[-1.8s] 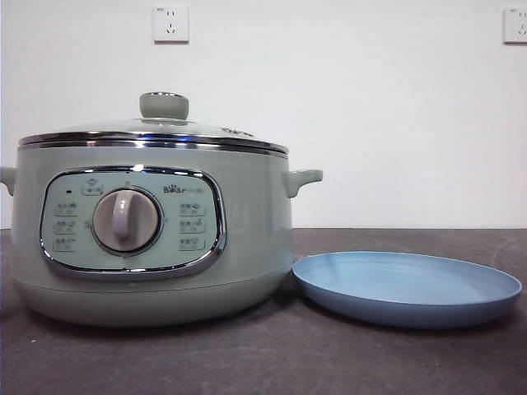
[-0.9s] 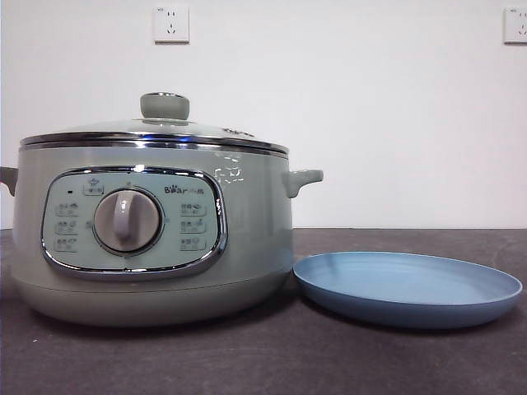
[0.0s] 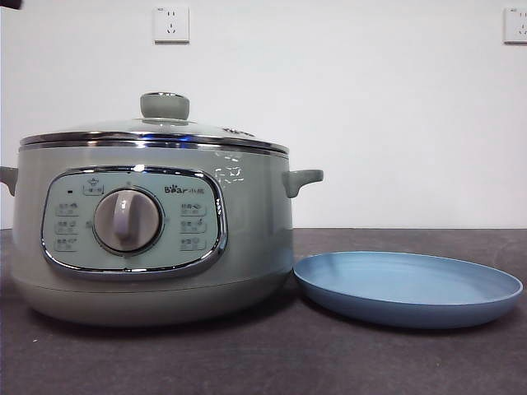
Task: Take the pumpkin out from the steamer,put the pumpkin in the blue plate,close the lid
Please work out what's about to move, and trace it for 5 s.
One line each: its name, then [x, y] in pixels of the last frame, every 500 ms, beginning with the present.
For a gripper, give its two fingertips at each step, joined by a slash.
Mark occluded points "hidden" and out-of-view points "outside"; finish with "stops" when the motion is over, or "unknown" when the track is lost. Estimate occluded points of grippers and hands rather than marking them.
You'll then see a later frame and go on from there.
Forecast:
glass steamer lid: [154, 132] [154, 132] [154, 132] [154, 132] [154, 132] [132, 78] [96, 24] [49, 2] [29, 3] stops
left gripper: outside [117, 51]/[157, 18] [152, 105]/[197, 90] [152, 113]/[194, 103] [152, 114]/[188, 108] [128, 53]/[163, 46] outside outside outside outside outside
right gripper: outside outside outside outside outside [441, 0]/[467, 18] [351, 0]/[391, 35] [195, 42]/[259, 81] [128, 150]/[199, 168] [190, 176]/[258, 177] [330, 112]/[404, 107]

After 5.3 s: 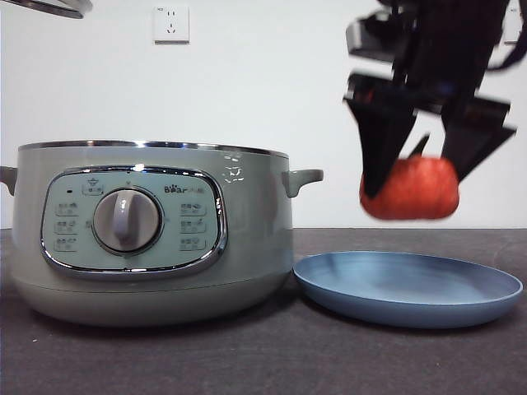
glass steamer lid: [29, 2] [37, 2] [42, 2] [82, 39] [132, 92] [154, 126] [156, 132] stops
orange pumpkin: [409, 187] [398, 252] [401, 267] stops
left gripper: outside outside outside outside [129, 66]/[168, 67] [152, 106]/[189, 104] [152, 112]/[192, 107] [152, 111]/[194, 103] outside outside outside
right gripper: [370, 196]/[448, 184] [359, 264]/[434, 247] [361, 277]/[440, 258] [370, 156]/[449, 161] [382, 63]/[461, 81] [388, 63]/[466, 82] [390, 64]/[468, 82] [390, 64]/[468, 82] outside outside outside

